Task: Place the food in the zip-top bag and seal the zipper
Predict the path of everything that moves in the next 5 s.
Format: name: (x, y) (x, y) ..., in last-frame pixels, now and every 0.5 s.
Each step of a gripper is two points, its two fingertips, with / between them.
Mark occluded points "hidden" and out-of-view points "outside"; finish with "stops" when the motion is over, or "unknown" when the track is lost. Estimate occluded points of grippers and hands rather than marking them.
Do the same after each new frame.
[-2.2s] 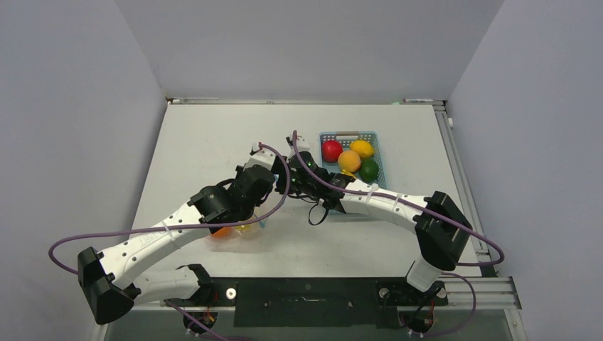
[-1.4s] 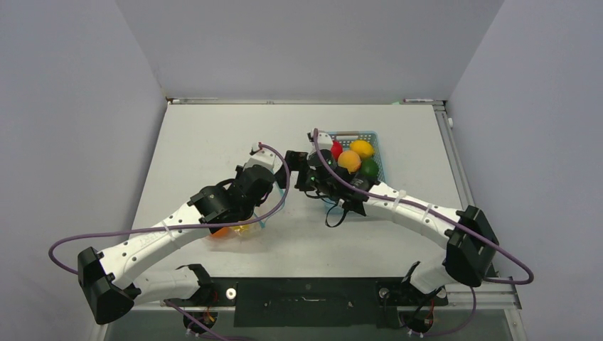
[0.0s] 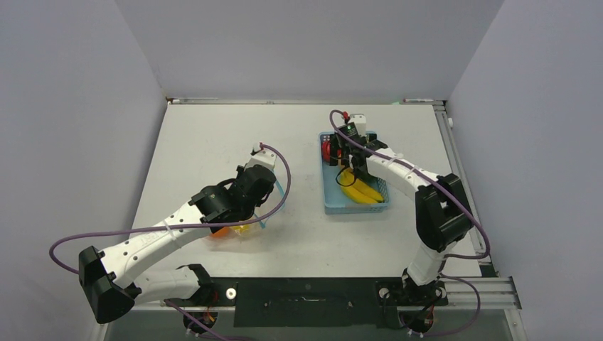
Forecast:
orange-yellow peach: (349, 161) (349, 161) (347, 160) (339, 156) (331, 152) (306, 171) (281, 192) (271, 197) (265, 201) (261, 206) (261, 206)
red apple: (332, 150) (332, 150) (332, 151) (336, 156) stops
right gripper: (333, 163)/(361, 164) (336, 163)/(360, 164) (336, 164)/(357, 163) (331, 162)/(349, 158) (325, 160)/(341, 153) (303, 173)/(316, 174) (280, 185)/(290, 198) (268, 188)/(280, 202) (266, 184)/(281, 200) (272, 176)/(290, 197) (281, 181)/(290, 205)

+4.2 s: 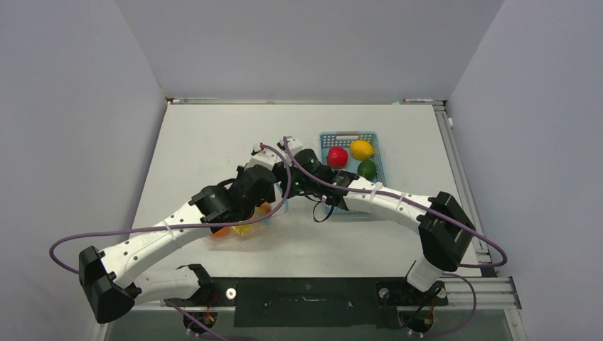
clear zip-top bag: (249, 214) (249, 214) (249, 214) (249, 214) (249, 214) (250, 208) (258, 197) (266, 193) (272, 198) stops
yellow pepper-like food: (244, 224) (244, 224) (244, 224) (244, 224) (244, 224) (245, 215) (258, 207) (270, 203) stops
orange-yellow peach: (261, 206) (261, 206) (261, 206) (261, 206) (261, 206) (261, 199) (263, 192) (264, 183) stops
deep orange fruit: (220, 229) (220, 229) (220, 229) (220, 229) (220, 229) (230, 229) (250, 224) (272, 222) (273, 222) (273, 225) (273, 228)
left gripper: (271, 180)/(274, 183) (271, 180)/(274, 183) (271, 180)/(274, 183) (271, 180)/(274, 183) (271, 180)/(274, 183) (260, 182)/(262, 185) (246, 184)/(248, 187) (245, 188)/(247, 192) (254, 194)/(256, 197) (250, 187)/(252, 191) (249, 190)/(251, 193)
right gripper: (266, 181)/(284, 199) (277, 176)/(292, 200) (284, 184)/(288, 210) (284, 199)/(286, 209) (285, 203)/(286, 207) (281, 189)/(283, 193) (275, 177)/(277, 181) (277, 171)/(279, 175) (286, 185)/(288, 189) (282, 172)/(284, 176) (285, 178)/(287, 181)

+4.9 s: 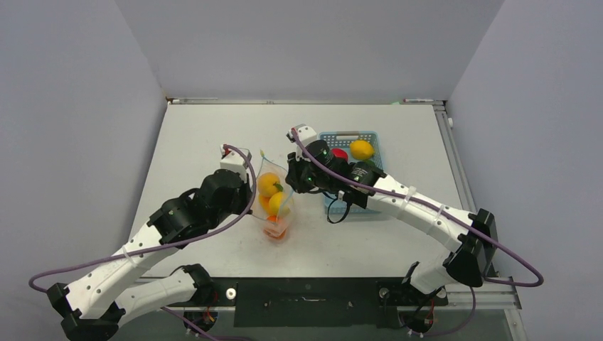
clear zip-top bag: (272, 199) (262, 195) (258, 192) (261, 190) stops
yellow pepper-like food: (275, 203) (262, 199) (258, 196) (261, 193) (266, 192) stops
orange-yellow peach: (269, 185) (258, 181) (255, 178) (259, 176) stops
deep orange fruit: (275, 228) (258, 224) (253, 221) (259, 220) (264, 218) stops
left gripper: (250, 191)/(252, 194) (241, 183)/(243, 186) (237, 177)/(239, 180) (239, 176)/(241, 179) (239, 176)/(241, 179) (236, 179)/(238, 182) (235, 180)/(236, 183) (235, 180)/(236, 183) (234, 179)/(236, 183) (233, 175)/(237, 185) (233, 169)/(242, 185)
right gripper: (285, 178)/(287, 182) (281, 175)/(283, 178) (278, 170)/(280, 174) (280, 167)/(282, 171) (283, 166)/(285, 170) (285, 166)/(290, 174) (280, 165)/(293, 176) (306, 154)/(326, 156) (324, 156)/(349, 156) (325, 159)/(350, 159) (326, 162)/(349, 162)

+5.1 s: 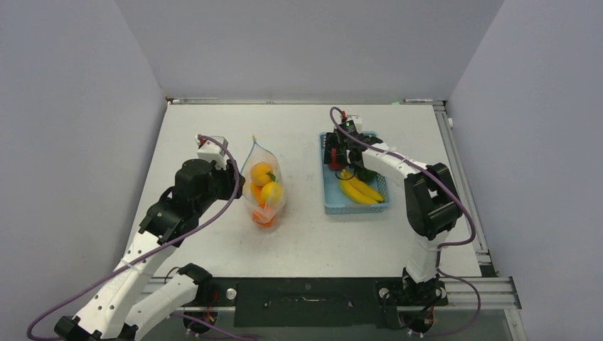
red apple: (336, 159) (336, 159) (337, 155) (324, 140) (302, 149) (279, 160) (256, 170) (255, 186) (255, 195) stops
left gripper: (233, 168)/(243, 186) (236, 167)/(247, 186) (236, 167)/(248, 186) (239, 179)/(243, 184) stops
right gripper: (326, 163)/(349, 163) (327, 163)/(347, 163) (329, 158)/(348, 158) (320, 152)/(334, 144) (299, 161)/(313, 159) (278, 171)/(292, 174) (256, 180)/(270, 190) (250, 187)/(265, 202) (255, 181)/(270, 202) (268, 169)/(281, 194) (294, 167)/(312, 188)

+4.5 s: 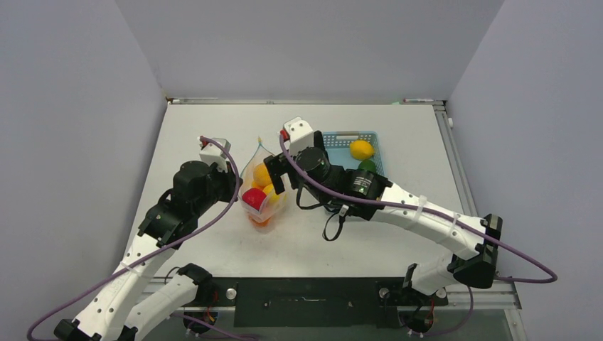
green avocado: (367, 170) (367, 170) (367, 170) (367, 170) (367, 170) (367, 170) (359, 164) (346, 153) (333, 142) (305, 142) (273, 152)
right gripper: (269, 168)/(282, 193) (296, 167)/(314, 187) (323, 167)/(347, 181) (346, 168)/(373, 176) (349, 170)/(375, 176) (354, 170)/(375, 176) (349, 167)/(368, 170) (338, 160)/(356, 161) (326, 153)/(343, 152) (303, 155)/(319, 158) (272, 164)/(286, 175)

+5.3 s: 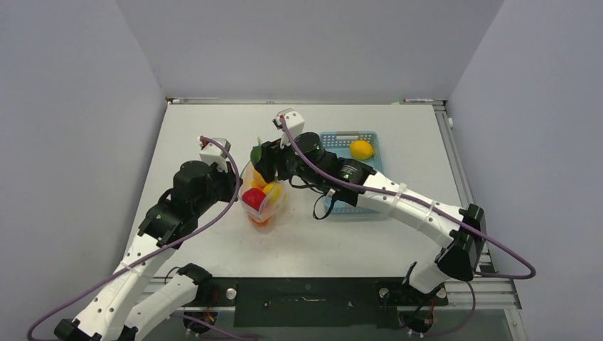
green avocado: (261, 158) (261, 168) (272, 182) (273, 182) (274, 181) (273, 180) stops
right gripper: (258, 168)/(271, 179) (254, 172)/(268, 184) (255, 192)/(279, 187) (255, 191)/(280, 185) (279, 172)/(303, 172) (304, 168)/(331, 169) (321, 171)/(349, 171) (326, 180)/(354, 181) (332, 181)/(356, 181) (336, 183)/(354, 180) (339, 183)/(353, 179)

